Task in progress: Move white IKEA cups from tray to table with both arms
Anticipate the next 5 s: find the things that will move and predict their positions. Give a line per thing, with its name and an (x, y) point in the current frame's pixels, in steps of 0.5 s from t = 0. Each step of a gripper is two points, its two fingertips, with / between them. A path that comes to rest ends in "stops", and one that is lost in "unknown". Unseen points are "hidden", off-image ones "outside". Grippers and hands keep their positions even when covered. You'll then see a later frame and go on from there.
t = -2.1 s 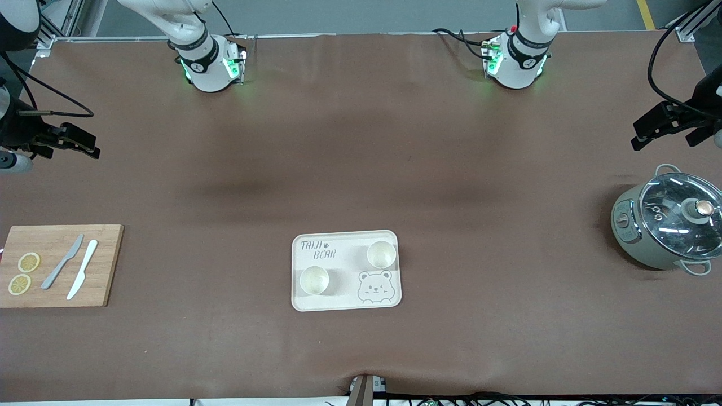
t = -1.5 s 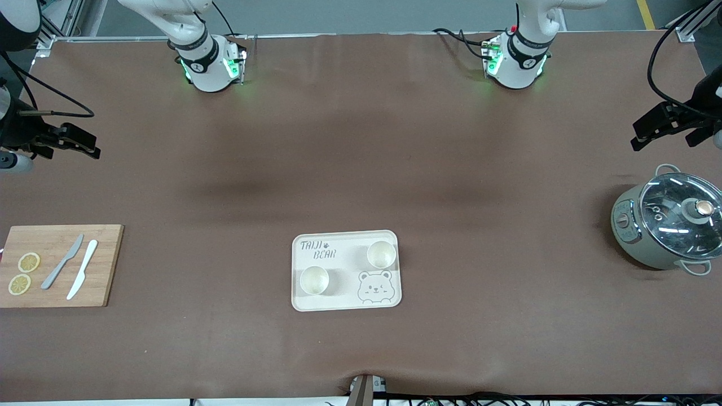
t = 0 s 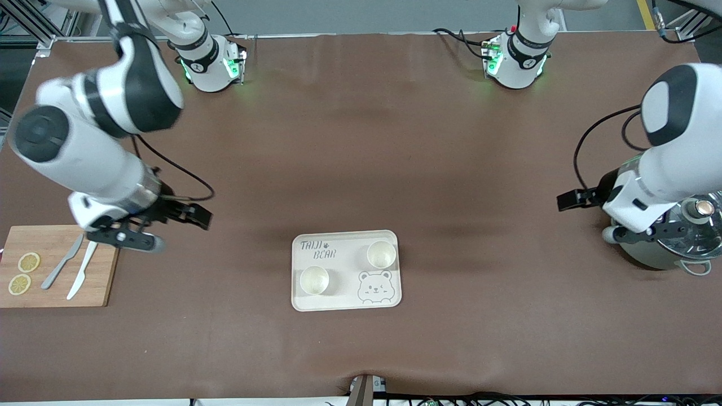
white cup: (314, 280) (314, 280) (314, 280) (314, 280) (314, 280) (314, 280) (314, 280) (314, 280) (314, 280) (313, 280) (298, 281)
white cup: (381, 254) (381, 254) (381, 254) (381, 254) (381, 254) (380, 255) (378, 257) (379, 259) (387, 264) (412, 272) (454, 282)
robot's left gripper: (561, 206)/(601, 203) (507, 241)/(541, 231) (457, 261)/(487, 245) (410, 263)/(438, 245) (382, 259)/(409, 242) (379, 261)/(405, 246) (380, 258)/(394, 251) (386, 257)/(387, 256) (396, 259)/(396, 258) (418, 266)/(419, 265) (461, 277)/(462, 276)
robot's right gripper: (167, 219)/(205, 225) (246, 248)/(279, 255) (270, 262)/(301, 269) (278, 271)/(308, 278) (284, 275)/(313, 281) (286, 276)/(314, 282) (292, 277)/(315, 282) (302, 279)/(312, 281) (307, 280)/(308, 280) (306, 280)/(307, 280) (293, 277)/(294, 277)

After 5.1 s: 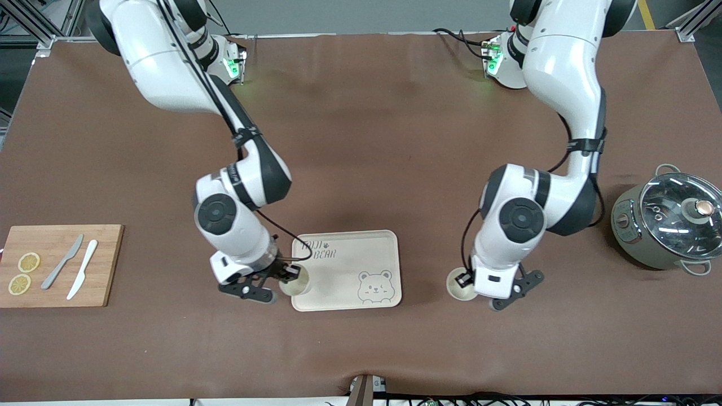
white cup: (294, 281) (238, 283) (197, 287) (178, 290) (176, 294) (179, 296) stops
white cup: (463, 284) (507, 291) (544, 293) (560, 296) stops
robot's left gripper: (471, 279)/(472, 278) (516, 286)/(517, 286) (558, 289)/(559, 288) (574, 292)/(575, 292) (565, 297)/(566, 296) (565, 297)/(568, 296) (558, 302)/(579, 293) (567, 306)/(598, 293) (581, 284)/(618, 274) (586, 255)/(625, 247) (600, 214)/(644, 208)
robot's right gripper: (285, 279)/(286, 279) (226, 284)/(227, 284) (181, 290)/(182, 290) (162, 295)/(163, 295) (166, 301)/(167, 301) (169, 304)/(170, 303) (169, 304)/(170, 304) (157, 307)/(181, 300) (148, 310)/(180, 299) (131, 293)/(166, 283) (74, 231)/(117, 223)

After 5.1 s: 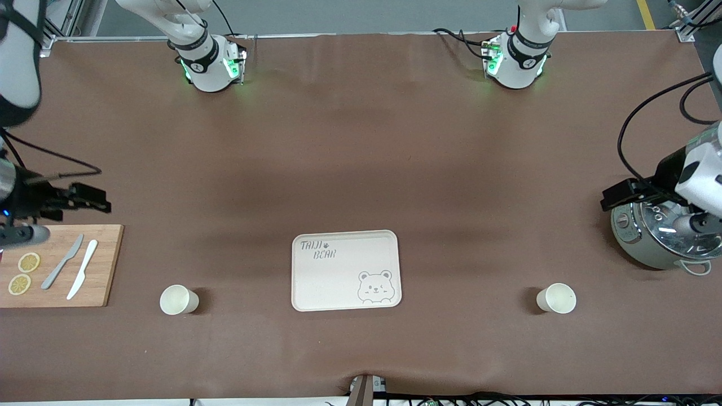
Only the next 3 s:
robot's left gripper: (604, 207)/(649, 202) (619, 177)/(664, 172) (620, 163)/(665, 159) (623, 163)/(669, 158) (628, 164)/(674, 159) stops
robot's right gripper: (65, 217)/(109, 209) (58, 188)/(102, 186) (67, 180)/(109, 179) (66, 169)/(108, 168) (66, 160)/(108, 160) stops

